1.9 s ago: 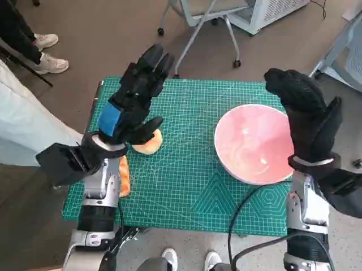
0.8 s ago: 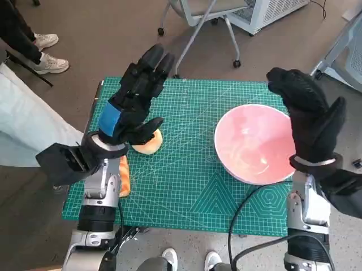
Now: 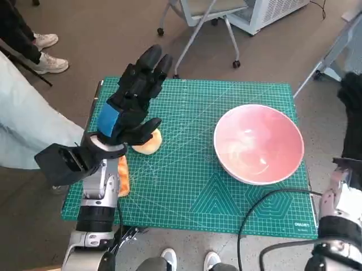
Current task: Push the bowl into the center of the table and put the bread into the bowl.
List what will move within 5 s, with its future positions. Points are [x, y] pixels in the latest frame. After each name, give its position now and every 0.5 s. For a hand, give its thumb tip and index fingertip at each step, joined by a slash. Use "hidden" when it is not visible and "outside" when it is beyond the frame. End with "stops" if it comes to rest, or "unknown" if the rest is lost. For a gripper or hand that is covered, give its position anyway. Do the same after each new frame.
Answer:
pink bowl: [259, 145] [259, 145] [259, 145] [254, 141] [239, 138] [225, 139] [214, 140] [208, 141] stops
hand on the left: [159, 121]/[157, 47] [158, 120]/[157, 48] [156, 123]/[153, 51] [150, 128]/[144, 57] [144, 132]/[134, 61] [139, 134]/[127, 65] [136, 135]/[123, 68] [137, 134]/[124, 68] [141, 130]/[130, 65] [144, 125]/[134, 58] [146, 121]/[137, 52]
hand on the right: [361, 102]/[348, 75] [361, 110]/[358, 98] [355, 123]/[328, 114] [330, 118]/[304, 111] [308, 110]/[283, 105] [291, 104]/[266, 101] [277, 99]/[252, 98] [272, 93]/[247, 94] [293, 78]/[263, 73] [316, 72]/[273, 57] [322, 84]/[265, 61]

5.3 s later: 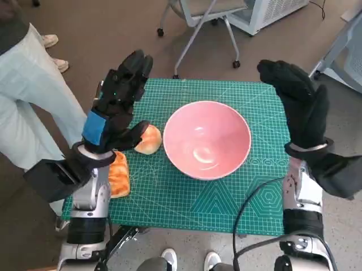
hand on the left: [148, 123]/[140, 52] [134, 128]/[133, 58] [97, 139]/[109, 82] [84, 150]/[108, 112] [82, 163]/[117, 135] [87, 175]/[126, 151] [94, 182]/[133, 161] [102, 187]/[141, 168] [108, 189]/[144, 174] [109, 189]/[139, 180] [107, 187]/[137, 178]
hand on the right: [322, 87]/[263, 63] [311, 85]/[252, 63] [312, 87]/[251, 65] [308, 90]/[248, 68] [306, 89]/[247, 67] [306, 89]/[247, 68] [307, 89]/[249, 68] [308, 89]/[249, 69] [308, 89]/[249, 69] [309, 90]/[251, 70] [311, 90]/[252, 70]

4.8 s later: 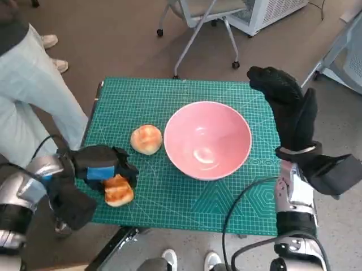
long ridged bread roll: [118, 181] [132, 154] [161, 114] [186, 115] [194, 126] [202, 137] [194, 149] [206, 144] stops
hand on the left: [106, 191]/[135, 184] [118, 165]/[150, 154] [143, 124]/[180, 111] [169, 118]/[211, 107] [178, 120]/[224, 109] [188, 122]/[236, 112] [183, 123]/[228, 102] [163, 125]/[203, 85] [137, 124]/[168, 80] [133, 132]/[159, 89] [135, 143]/[157, 103]
hand on the right: [311, 90]/[252, 69] [313, 91]/[254, 70] [317, 91]/[257, 71] [319, 91]/[259, 70] [322, 93]/[261, 71] [324, 95]/[263, 72] [323, 95]/[263, 72] stops

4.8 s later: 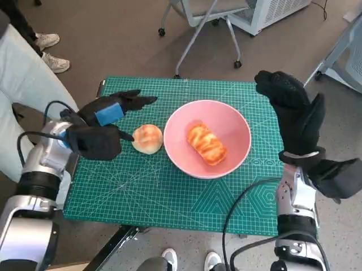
round bread bun: [147, 139] [147, 139] [147, 139] [147, 138] [144, 138] [141, 133] [154, 103] [180, 95] [200, 113] [201, 119] [201, 120]
hand on the left: [133, 139]/[156, 99] [138, 147]/[159, 109] [142, 154]/[161, 118] [143, 153]/[163, 122] [142, 153]/[161, 128] [140, 148]/[158, 126] [150, 118]/[173, 92] [173, 110]/[201, 85] [192, 126]/[224, 105] [194, 130]/[226, 107] [193, 123]/[224, 87]
hand on the right: [320, 95]/[260, 73] [321, 94]/[261, 73] [322, 94]/[262, 73] [322, 95]/[262, 74] [322, 96]/[262, 75] [323, 96]/[262, 75] [323, 96]/[262, 75] [322, 96]/[262, 75] [324, 95]/[263, 73] [327, 94]/[265, 72] [329, 93]/[266, 71]

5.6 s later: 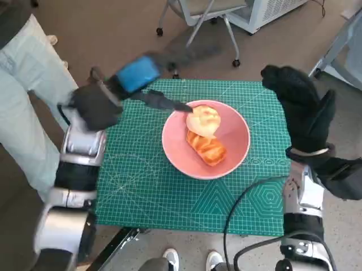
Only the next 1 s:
hand on the left: [191, 110]/[218, 49] [187, 100]/[180, 21] [183, 95]/[172, 17]
hand on the right: [331, 91]/[266, 68] [336, 84]/[265, 56] [333, 80]/[261, 53]

